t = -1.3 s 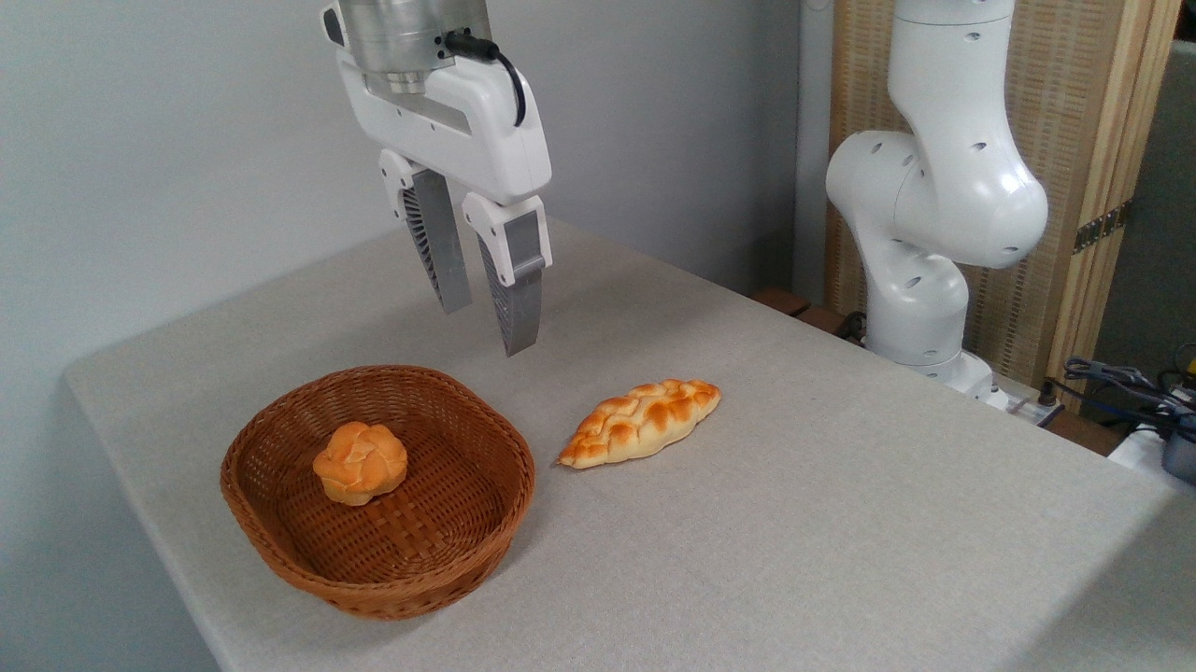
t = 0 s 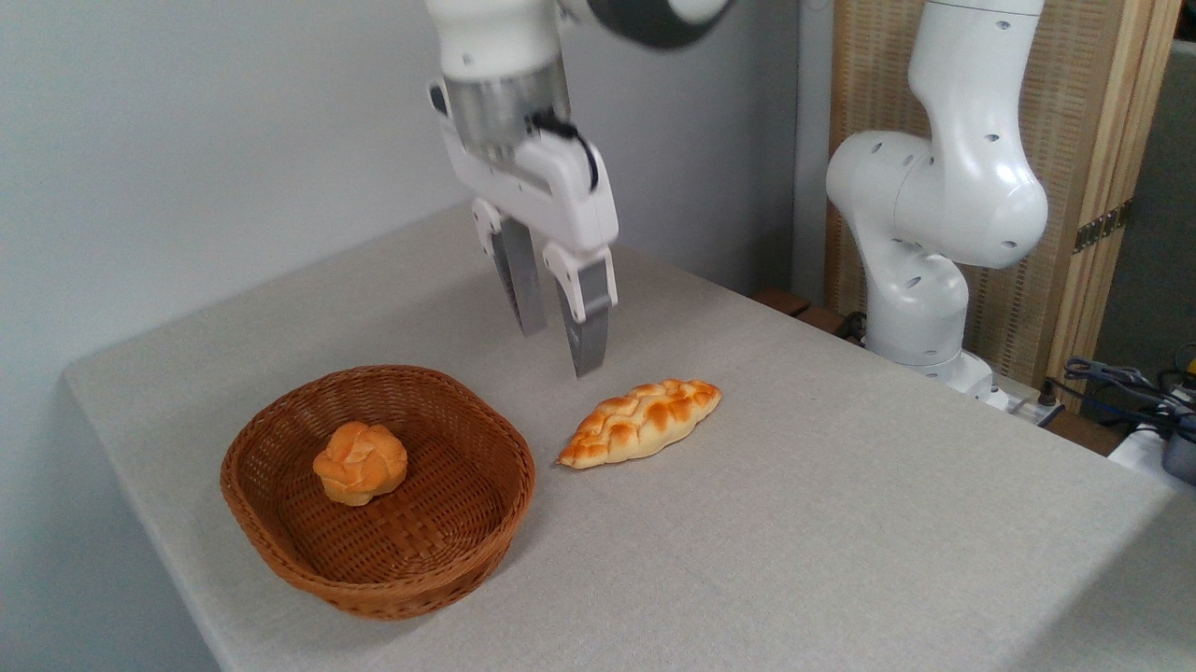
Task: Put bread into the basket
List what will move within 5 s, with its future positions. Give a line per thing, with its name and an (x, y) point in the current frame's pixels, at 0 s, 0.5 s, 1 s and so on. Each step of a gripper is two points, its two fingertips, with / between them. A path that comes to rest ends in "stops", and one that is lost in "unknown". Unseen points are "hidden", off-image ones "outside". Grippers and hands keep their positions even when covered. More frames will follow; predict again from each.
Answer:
long braided bread loaf: (639, 422) (640, 422) (641, 422) (639, 414) (564, 403) (406, 427) (385, 458) (377, 464) (377, 475) (379, 487) (381, 500)
white two-finger robot gripper: (533, 332)/(589, 371) (597, 389)/(641, 428) (621, 407)/(658, 441) (622, 399)/(653, 427) (553, 385)/(576, 409) (404, 404)/(422, 435) (386, 439)/(403, 474) (376, 438)/(396, 481) (392, 400)/(425, 444) (415, 354)/(463, 398) (438, 308)/(501, 351)

